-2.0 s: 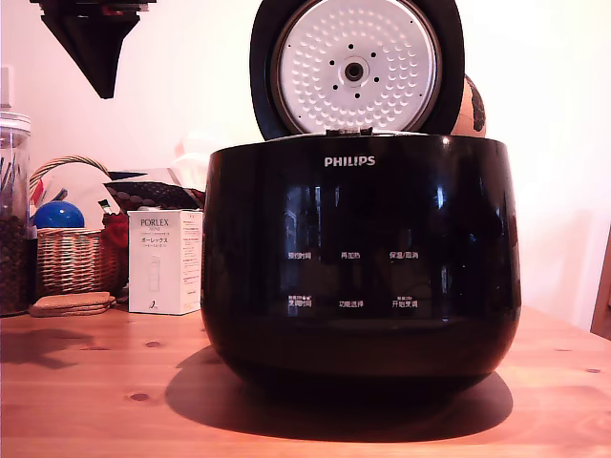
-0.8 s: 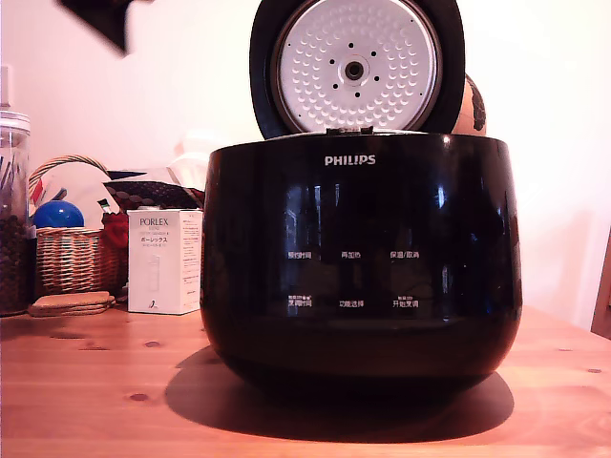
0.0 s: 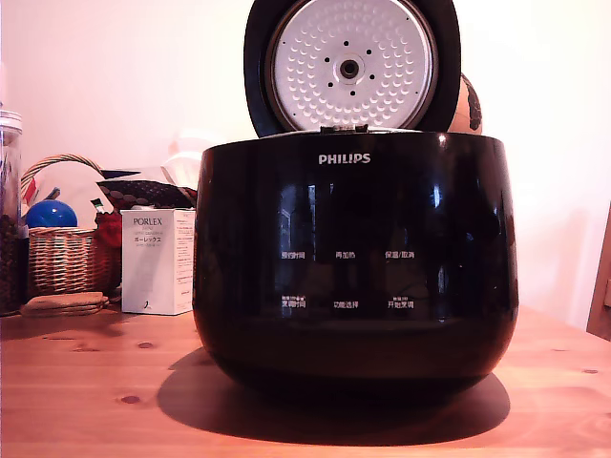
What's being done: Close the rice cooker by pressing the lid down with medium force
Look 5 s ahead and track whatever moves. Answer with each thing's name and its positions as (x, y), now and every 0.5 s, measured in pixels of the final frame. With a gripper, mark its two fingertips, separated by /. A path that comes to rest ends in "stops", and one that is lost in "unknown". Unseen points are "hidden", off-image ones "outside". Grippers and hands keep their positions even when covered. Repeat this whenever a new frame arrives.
black rice cooker lid: (352, 62) (351, 61) (343, 59) (339, 58) (340, 59) (341, 58) (349, 63) (362, 68) (362, 65) (361, 66) (361, 75)
black robot gripper: outside outside (311, 30)/(317, 27) (311, 38)/(317, 35) (315, 51)/(320, 48) (313, 52)/(319, 50) (314, 39)/(320, 37) (319, 32)/(325, 29) (323, 13)/(328, 10) outside (316, 17)/(322, 14)

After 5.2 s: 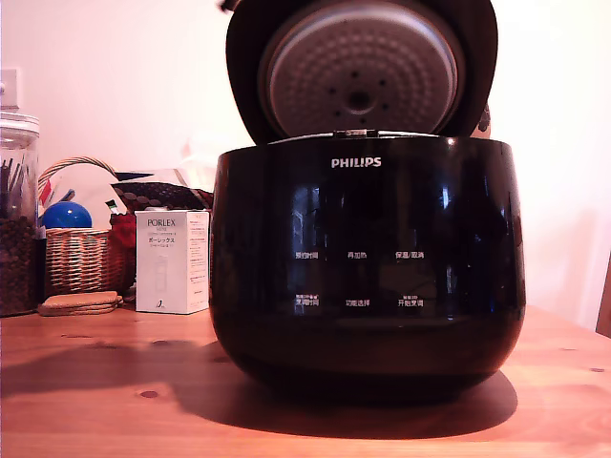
black rice cooker lid: (361, 79) (362, 81) (363, 83) (364, 98) (363, 90) (363, 97) (364, 105) (364, 110) stops
black robot gripper: (316, 17)/(322, 14) (311, 27)/(316, 24) (305, 36)/(311, 33) (307, 62)/(313, 59) (310, 45)/(316, 42) (318, 57)/(324, 54) (326, 69)/(332, 65) (327, 73)/(332, 68) (327, 74)/(331, 67) (327, 72)/(331, 65) outside

